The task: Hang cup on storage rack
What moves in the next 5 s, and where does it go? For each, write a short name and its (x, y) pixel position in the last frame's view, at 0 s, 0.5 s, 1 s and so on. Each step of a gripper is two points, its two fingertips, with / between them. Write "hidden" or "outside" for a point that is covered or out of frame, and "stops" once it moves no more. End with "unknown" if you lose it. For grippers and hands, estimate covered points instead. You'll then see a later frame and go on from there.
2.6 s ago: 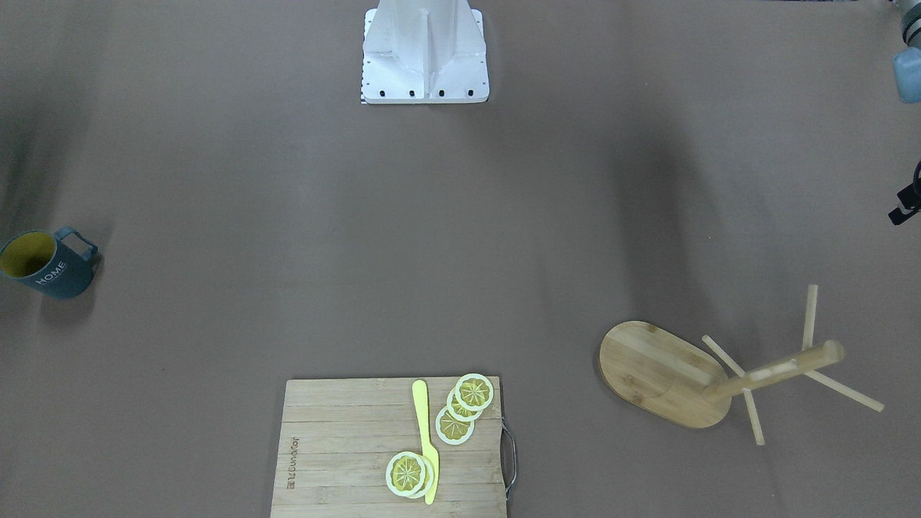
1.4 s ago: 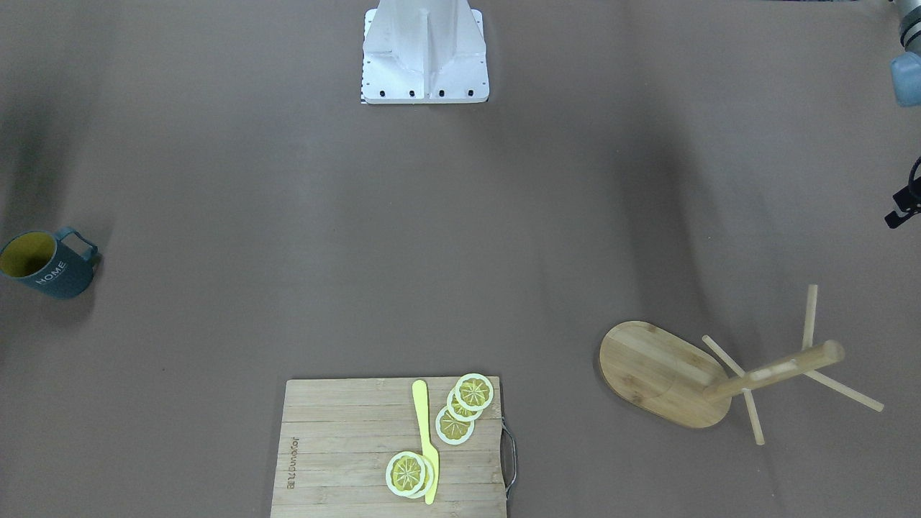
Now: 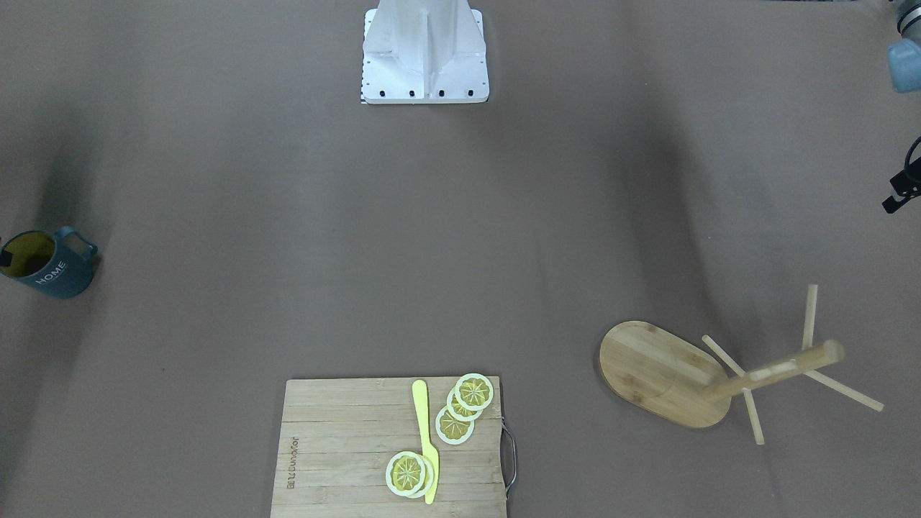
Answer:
blue mug with yellow interior: (50, 263) (55, 262) (54, 262) (52, 263) (49, 263) (54, 256) (129, 248) (232, 238) (340, 226) (423, 219) (424, 227)
robot's left gripper: outside/(888, 211) outside/(887, 211) outside/(887, 210) outside/(886, 209) outside/(886, 209) outside/(886, 209) outside/(886, 209) outside/(885, 213) outside/(885, 214) outside/(884, 214) (843, 218)/(798, 208)
robot's right gripper: (8, 259)/outside (25, 283)/outside (37, 271)/outside (28, 252)/outside (35, 251)/outside (31, 257)/(22, 258) (69, 250)/(67, 250) (281, 231)/(278, 231) (387, 208)/(385, 207) (407, 213)/(403, 212) (419, 214)/(378, 207)

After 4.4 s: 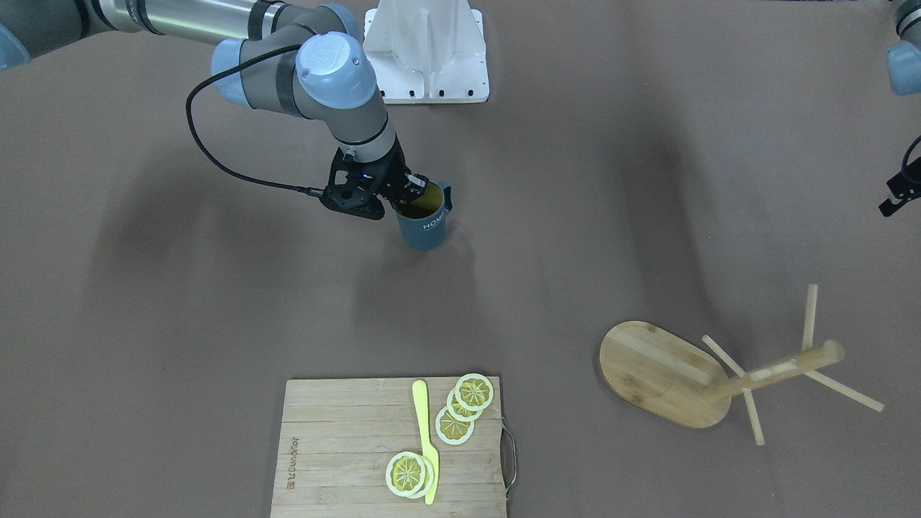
blue mug with yellow interior: (423, 217) (424, 226) (424, 227) (424, 227) (424, 227) (424, 227) (424, 227) (424, 227) (424, 219) (424, 210) (450, 223)
robot's left gripper: outside/(884, 214) (876, 219)/(829, 211) (723, 203)/(682, 187) (569, 199)/(540, 179) (501, 205)/(479, 186) (478, 206)/(456, 187) (469, 214)/(447, 194) (463, 215)/(443, 198) (451, 207)/(443, 201) (452, 196)/(444, 190) (486, 209)/(478, 205)
robot's right gripper: (404, 210)/(401, 210) (424, 215)/(394, 209) (342, 223)/(292, 218) (227, 249)/(173, 250) (150, 258)/(94, 259) (127, 259)/(69, 262) (123, 262)/(66, 263) (123, 262)/(65, 263) (122, 262)/(65, 263) (116, 263)/(59, 265) (110, 264)/(52, 265)

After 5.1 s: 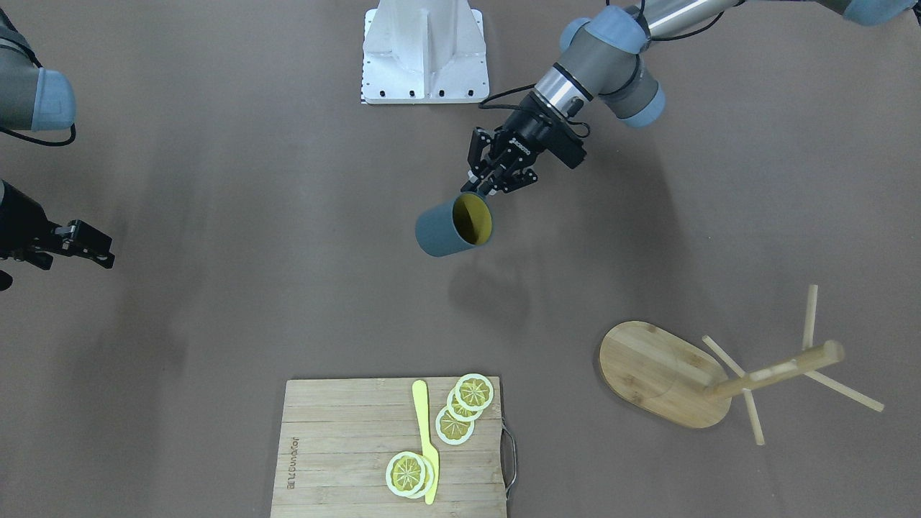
blue mug with yellow interior: (453, 224) (552, 281) (650, 337) (687, 350) (709, 353) (731, 355) (737, 362) (740, 371) (743, 378) stops
robot's left gripper: (495, 216)/(488, 212) (578, 261)/(577, 262) (639, 291)/(647, 296) (684, 302)/(698, 307) (709, 305)/(724, 310) (721, 304)/(736, 310) (723, 308)/(740, 315) (719, 303)/(748, 314) (722, 266)/(780, 282) (742, 231)/(789, 222) (815, 249)/(804, 222)
robot's right gripper: (109, 264)/(51, 265) (103, 263)/(44, 264) (102, 259)/(43, 261) (101, 257)/(42, 259) (100, 256)/(41, 258) (100, 257)/(42, 258) (103, 256)/(44, 257) (105, 257)/(47, 258) (104, 257)/(46, 258) (102, 256)/(44, 258) (56, 260)/outside

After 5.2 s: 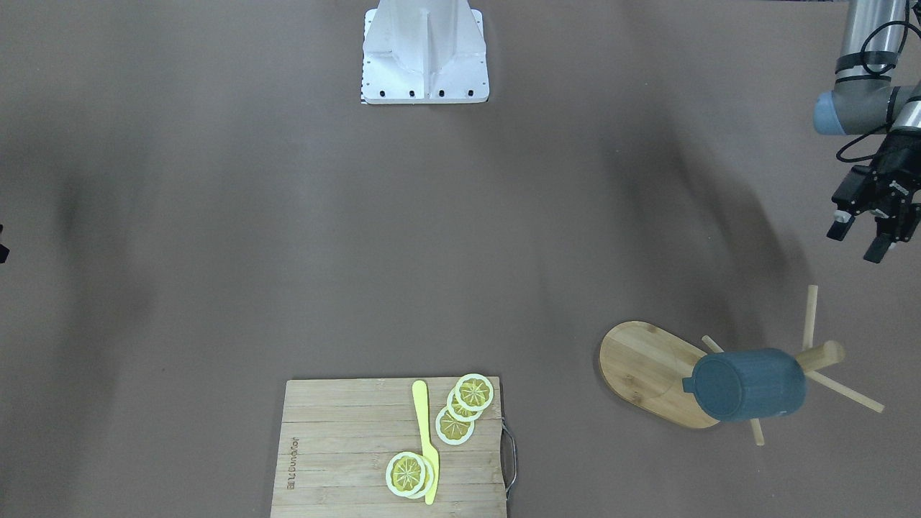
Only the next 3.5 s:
robot's left gripper: (862, 261)/(830, 240) outside/(895, 270) outside/(919, 236) outside/(897, 183) outside/(888, 160) outside/(890, 171) outside/(882, 174) outside/(877, 172)
robot's right gripper: (8, 258)/outside outside outside outside outside stops

